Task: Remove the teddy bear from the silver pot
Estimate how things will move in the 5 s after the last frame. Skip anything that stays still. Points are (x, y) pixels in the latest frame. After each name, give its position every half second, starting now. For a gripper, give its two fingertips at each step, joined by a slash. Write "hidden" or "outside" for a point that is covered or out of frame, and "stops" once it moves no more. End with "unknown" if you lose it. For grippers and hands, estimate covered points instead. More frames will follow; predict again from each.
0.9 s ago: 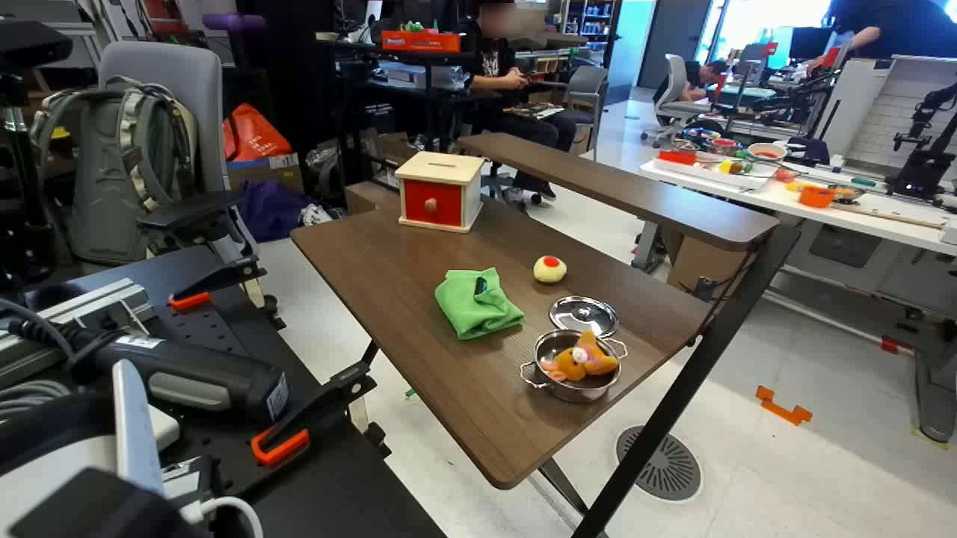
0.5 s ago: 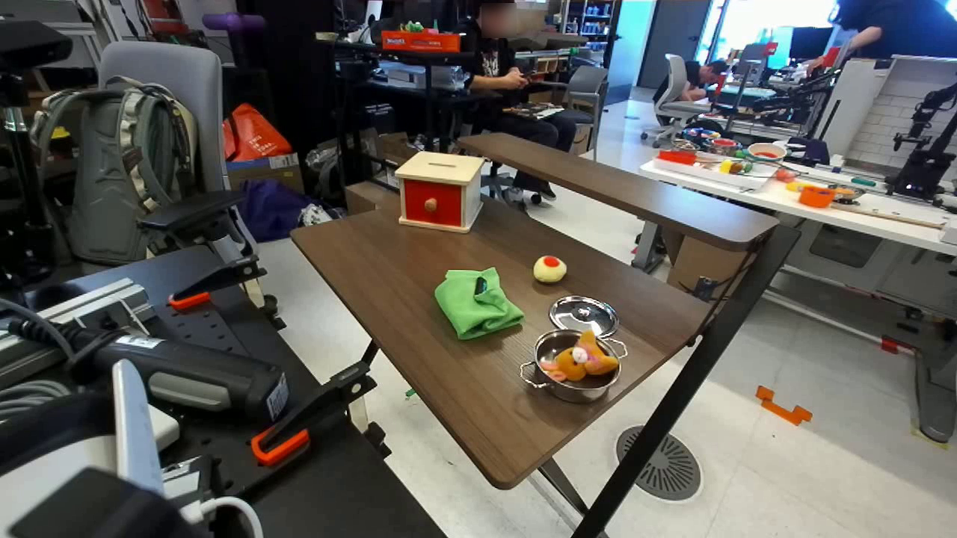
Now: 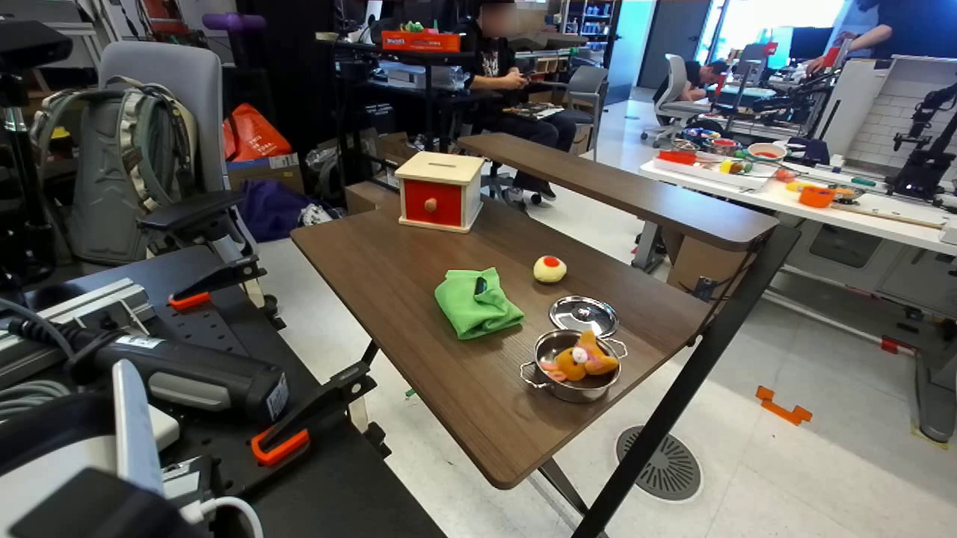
orange and pink teddy bear: (580, 359) (580, 359) (580, 359) (580, 359) (580, 359) (580, 359) (580, 359) (579, 361) (584, 360) (590, 355) (585, 315)
gripper: outside outside (404, 48)/(366, 34) (511, 178)/(475, 144) (562, 273)/(529, 232) (570, 336)/(540, 288) (587, 362)/(556, 309) (588, 372)/(566, 333) (584, 361)/(579, 353) (591, 352)/(588, 348) (586, 317)/(583, 313)

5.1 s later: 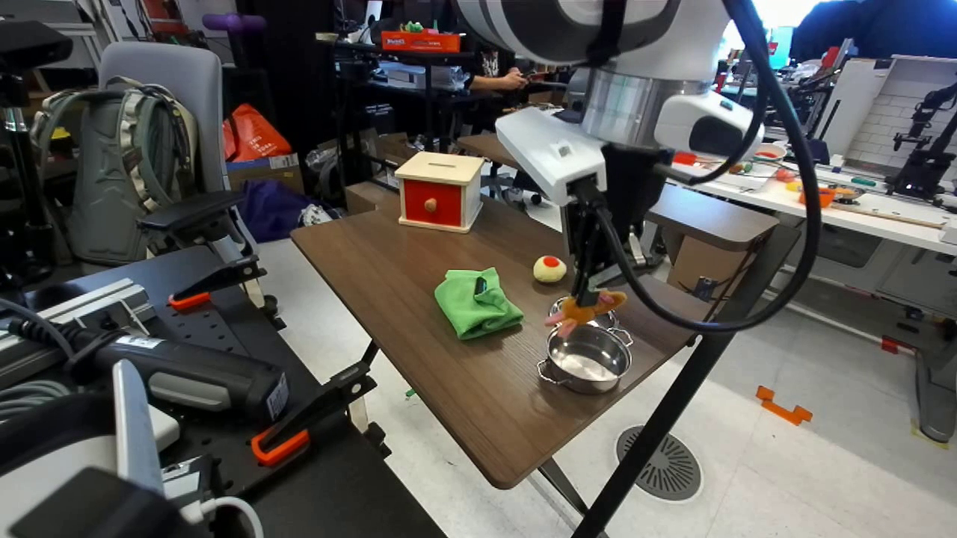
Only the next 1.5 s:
orange and pink teddy bear: (585, 309) (519, 228) (476, 232) (434, 242)
gripper: (585, 306)/(582, 302) (526, 219)/(523, 216) (446, 206)/(443, 204) (429, 232)/(427, 231)

